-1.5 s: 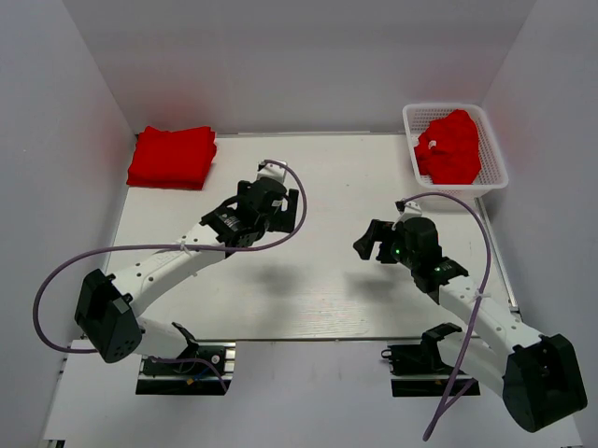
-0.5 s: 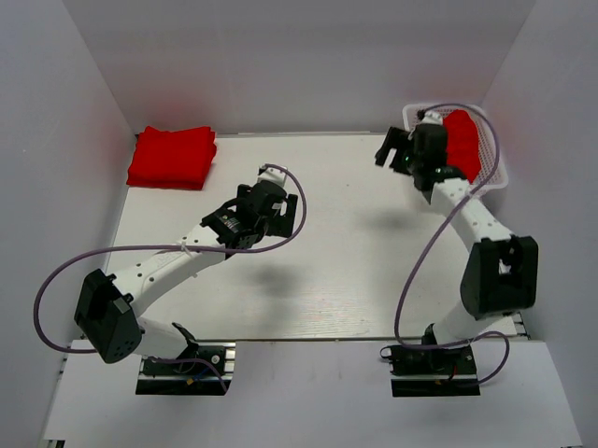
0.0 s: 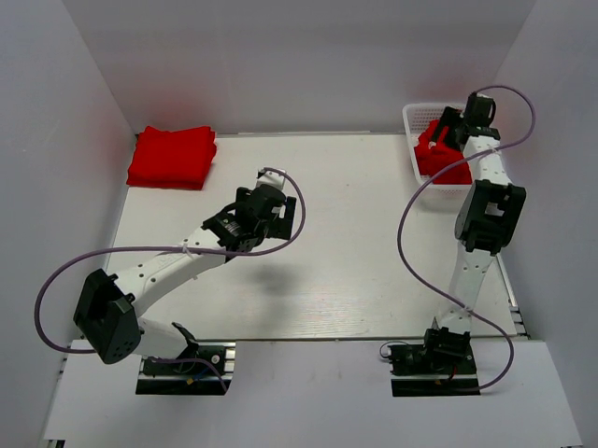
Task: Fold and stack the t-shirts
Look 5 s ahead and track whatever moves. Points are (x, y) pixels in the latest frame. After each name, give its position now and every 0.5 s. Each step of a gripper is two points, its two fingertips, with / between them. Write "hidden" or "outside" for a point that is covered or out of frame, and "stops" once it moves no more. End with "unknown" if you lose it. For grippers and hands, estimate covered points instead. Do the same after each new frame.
red t-shirt with white tag: (448, 152) (448, 150) (448, 147) (464, 126) (450, 75) (342, 144) (310, 244) stops
robot's left gripper: (253, 216)/(285, 222) (253, 216)/(284, 223) (252, 216)/(283, 223) (254, 213)/(286, 220) (251, 213)/(283, 220) (231, 206)/(266, 205) (209, 229)/(243, 223) (211, 238)/(244, 230) (230, 219)/(261, 213) (243, 211)/(271, 207) (255, 210)/(275, 208)
robot's right gripper: (434, 138)/(459, 147) (439, 150)/(462, 158) (449, 153)/(449, 153) (480, 105)/(482, 106) (471, 38)/(473, 38) (341, 111)/(343, 110) (305, 208)/(323, 201) (332, 205)/(358, 200) (356, 230)/(384, 230) (359, 250)/(386, 252) (357, 251)/(384, 252)

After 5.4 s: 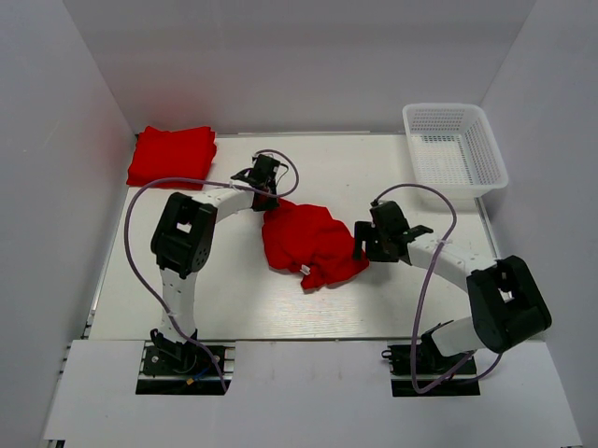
red t-shirt with white tag: (309, 244) (309, 244) (313, 233) (333, 185) (321, 152) (329, 163) (323, 200) (309, 217) stops
robot's left gripper: (269, 208)/(269, 208) (269, 208)/(269, 208) (260, 189)/(260, 189) (221, 134)/(221, 134) (193, 86)/(193, 86) (144, 80)/(144, 80) (197, 78)/(197, 78) (223, 163)/(249, 162) (222, 146)/(251, 145) (236, 165)/(263, 166) (231, 190)/(256, 187)
robot's right gripper: (354, 256)/(377, 257) (362, 260)/(362, 260) (373, 224)/(373, 224) (411, 157)/(411, 157) (454, 100)/(454, 100) (496, 94)/(496, 94) (434, 111)/(434, 111) (353, 165)/(378, 157) (350, 156)/(377, 149) (355, 223)/(381, 222) (358, 237)/(384, 240)

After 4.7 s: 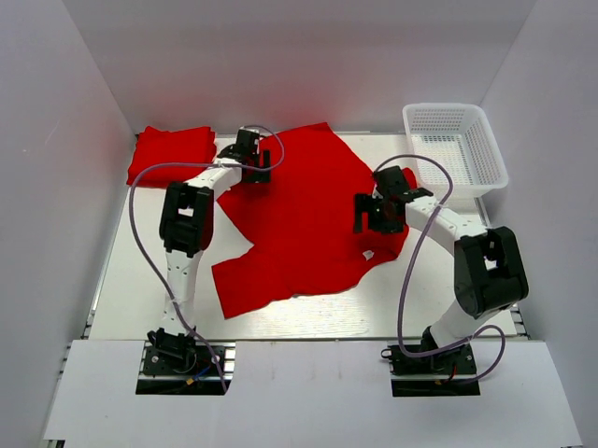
red t-shirt with white tag: (305, 219) (308, 221) (312, 224) (316, 223) (316, 223) (317, 223) (330, 219) (336, 217) (336, 217) (333, 219) (320, 228)
robot's left gripper: (237, 179)/(262, 179) (225, 208)/(251, 204) (243, 261)/(269, 254) (264, 236)/(293, 232) (234, 211)/(262, 204) (229, 214)/(255, 207) (235, 197)/(261, 192) (238, 194)/(265, 191) (233, 225)/(260, 220) (238, 258)/(265, 251) (214, 284)/(243, 273)
robot's right gripper: (355, 231)/(382, 232) (360, 228)/(386, 232) (361, 194)/(386, 193) (362, 178)/(386, 173) (360, 225)/(386, 224) (354, 242)/(378, 243) (386, 229)/(412, 235) (395, 225)/(422, 229) (391, 229)/(419, 233) (378, 238)/(404, 242) (365, 255)/(391, 257)

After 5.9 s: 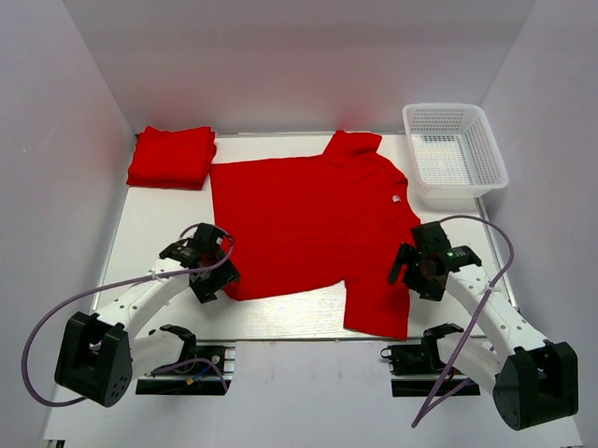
red t-shirt with white tag: (320, 228) (320, 228) (320, 228) (320, 228) (320, 228) (319, 228) (318, 226) (316, 220) (315, 212) (318, 207) (317, 204)
robot's left gripper: (216, 297)/(236, 282) (223, 298)/(232, 291) (230, 295)/(230, 295) (229, 295)/(229, 295) (229, 295)/(229, 295) (225, 296)/(225, 296) (225, 294)/(225, 294) (228, 276)/(228, 276) (227, 252)/(227, 252) (229, 232)/(229, 232) (225, 224)/(225, 224)
robot's right gripper: (392, 283)/(420, 295) (391, 288)/(420, 300) (386, 305)/(416, 314) (377, 317)/(407, 323) (368, 321)/(396, 323) (374, 328)/(386, 329) (379, 322)/(379, 322) (372, 280)/(372, 280) (373, 244)/(373, 244) (374, 228)/(374, 228) (374, 210)/(374, 210)

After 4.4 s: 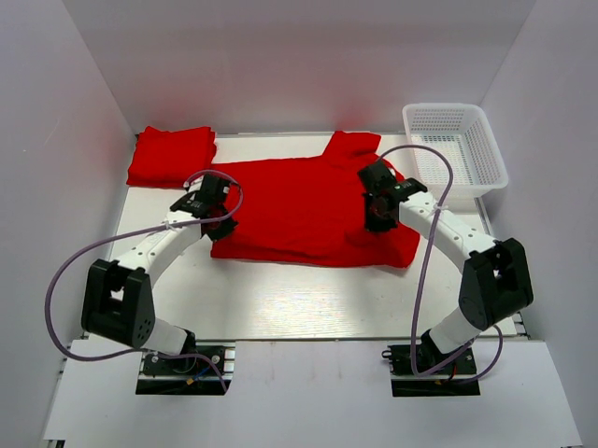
robot's left gripper: (229, 232)/(229, 232) (226, 226)/(226, 226) (221, 227)/(221, 227) (223, 226)/(223, 226) (224, 224)/(224, 224) (206, 227)/(230, 212) (230, 224)/(257, 214) (227, 235)/(254, 227) (212, 218)/(238, 210) (222, 217)/(251, 212) (235, 233)/(262, 230)
robot's right gripper: (374, 230)/(374, 230) (374, 213)/(374, 213) (374, 199)/(374, 199) (368, 193)/(368, 193) stops

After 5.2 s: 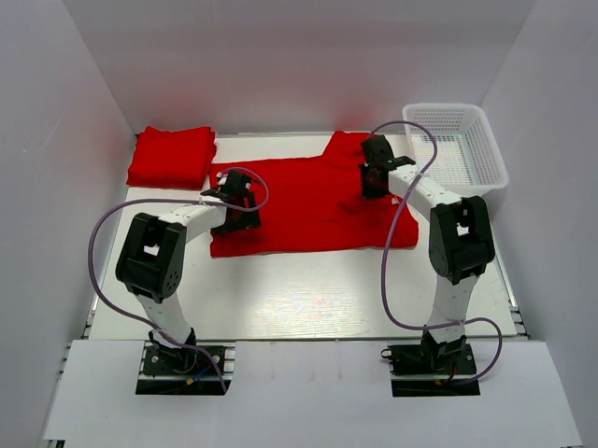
robot's left gripper: (224, 232)/(251, 226) (213, 221)/(239, 212) (210, 207)/(238, 199) (212, 210)/(240, 203) (212, 211)/(241, 204) (223, 216)/(251, 211) (229, 232)/(256, 228) (228, 239)/(255, 234) (225, 242)/(253, 237) (222, 241)/(250, 236) (231, 231)/(257, 226)
robot's right gripper: (371, 197)/(371, 197) (374, 198)/(374, 198) (371, 191)/(371, 191) (366, 189)/(369, 188) (354, 176)/(380, 175) (348, 208)/(373, 207) (339, 208)/(363, 208) (334, 193)/(357, 194) (337, 166)/(361, 168) (348, 175)/(373, 172) (354, 201)/(380, 201)

